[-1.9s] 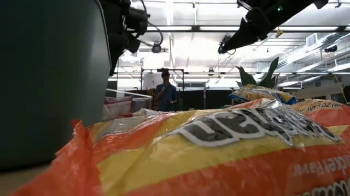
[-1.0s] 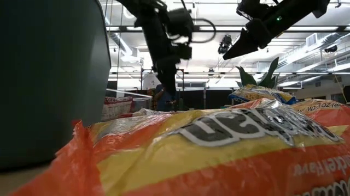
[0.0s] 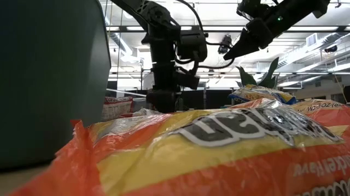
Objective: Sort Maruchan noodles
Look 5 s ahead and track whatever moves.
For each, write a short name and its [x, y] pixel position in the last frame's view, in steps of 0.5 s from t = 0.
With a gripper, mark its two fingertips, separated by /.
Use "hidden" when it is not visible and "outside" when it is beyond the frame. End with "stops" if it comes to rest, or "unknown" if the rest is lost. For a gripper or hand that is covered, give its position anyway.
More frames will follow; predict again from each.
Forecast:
red noodle packet: hidden hidden hidden [145, 66] [112, 79] [107, 99] [109, 107] stops
robot's left gripper: [172, 121]/[170, 125] [168, 124]/[168, 124] [162, 92]/[162, 92] [144, 52]/[144, 52] [114, 72]/[114, 72] [102, 84]/[103, 83] [161, 65]/[163, 65] [187, 90]/[189, 92] [184, 113]/[183, 118] [182, 120]/[180, 124] [180, 113]/[180, 113]
robot's right gripper: [224, 58]/[225, 58] [224, 58]/[225, 58] [228, 64]/[230, 63] [226, 62]/[228, 61] [225, 59]/[227, 60] [224, 58]/[225, 58] [223, 57]/[224, 58] [231, 66]/[232, 65] [235, 54]/[236, 55] [235, 54]/[236, 55] [235, 60]/[236, 61]

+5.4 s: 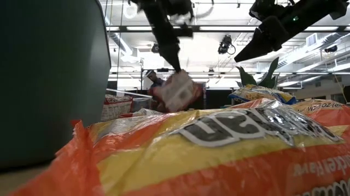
red noodle packet: [178, 91] [147, 63] [135, 69] [126, 76] [130, 88] [133, 99] [135, 106] stops
robot's left gripper: [179, 73]/[179, 73] [151, 43]/[151, 43] [134, 52]/[134, 52] [134, 60]/[134, 60] [132, 73]/[131, 73] [131, 88]/[130, 89] [136, 90]/[134, 90] [154, 61]/[150, 64] [165, 68]/[160, 67] [154, 108]/[144, 110] [148, 106]/[140, 107]
robot's right gripper: [235, 59]/[235, 60] [233, 57]/[234, 58] [231, 53]/[232, 54] [231, 53]/[232, 54] [231, 53]/[231, 54] [230, 51]/[231, 53] [229, 51]/[230, 52] [229, 52]/[229, 54] stops

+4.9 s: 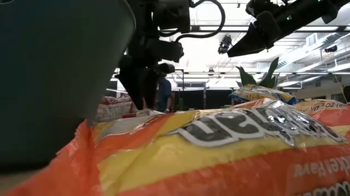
red noodle packet: [147, 119] [147, 119] [147, 120] [148, 120] [149, 119] [149, 119] [148, 120] [143, 111] [132, 72] [106, 85] [100, 94]
large gray-green bin: [56, 75] [46, 79] stops
robot's left gripper: [152, 109]/[143, 111] [153, 105]/[145, 105] [156, 118]/[147, 119] [150, 117]/[150, 117] [150, 74]/[150, 74] [160, 95]/[154, 94] [155, 117]/[148, 118] [152, 109]/[152, 109] [143, 61]/[143, 61] [110, 73]/[110, 73] [102, 88]/[104, 89]

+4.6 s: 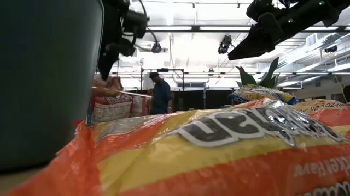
red noodle packet: [101, 89] [100, 95] [100, 99] [100, 100] stops
orange chicken noodle packet: [312, 119] [312, 119] [312, 119] [312, 119] [312, 119] [312, 119] [312, 119] [309, 120] [303, 124] [294, 126] [282, 126]
robot's left gripper: [106, 81]/[106, 81] [104, 86]/[107, 87] [88, 83]/[90, 84] [82, 91]/[84, 92] [127, 73]/[126, 72] [135, 59]/[134, 56] [110, 26]/[108, 12] [94, 15]/[92, 2] [85, 10]/outside stops
robot's right gripper: [228, 55]/[229, 58] [228, 55]/[229, 58] [228, 55]/[229, 58] [227, 53]/[228, 56] [228, 50]/[226, 55] [239, 49]/[230, 56] [299, 62]/[263, 70] [338, 111]/[265, 104] [301, 124]/[258, 115] [277, 117]/[256, 112] [262, 115]/[261, 115]

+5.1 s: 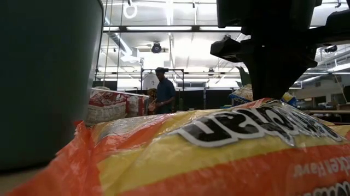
orange chicken noodle packet: [279, 126] [271, 122] [271, 124] [271, 126] hidden hidden hidden hidden hidden hidden hidden
robot's left gripper: [86, 10]/outside [84, 13]/outside [64, 7]/outside [66, 8]/outside [66, 8]/outside outside outside outside outside outside outside
robot's right gripper: [262, 115]/[261, 115] [235, 69]/[235, 69] [283, 100]/[260, 99] [265, 120]/[259, 118] [249, 101]/[248, 101] [192, 23]/[191, 23] outside outside/[54, 0] outside outside/[184, 4] [308, 72]/[256, 75]

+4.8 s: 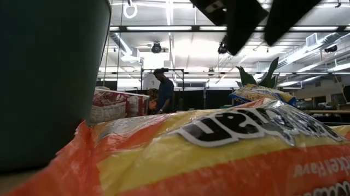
orange chicken noodle packet: [211, 155] [211, 155] [223, 147] [217, 50] hidden hidden hidden hidden hidden hidden hidden
robot's left gripper: outside outside outside outside outside outside outside outside outside [69, 33]/[66, 27] [78, 40]/[78, 38]
robot's right gripper: [267, 41]/[235, 50] [289, 99]/[243, 92] [252, 120]/[250, 120] [228, 24]/[228, 24] outside outside [71, 5]/[71, 5] [79, 23]/[84, 27] [148, 15]/[148, 19] [218, 9]/[215, 15] [245, 19]/[241, 27]

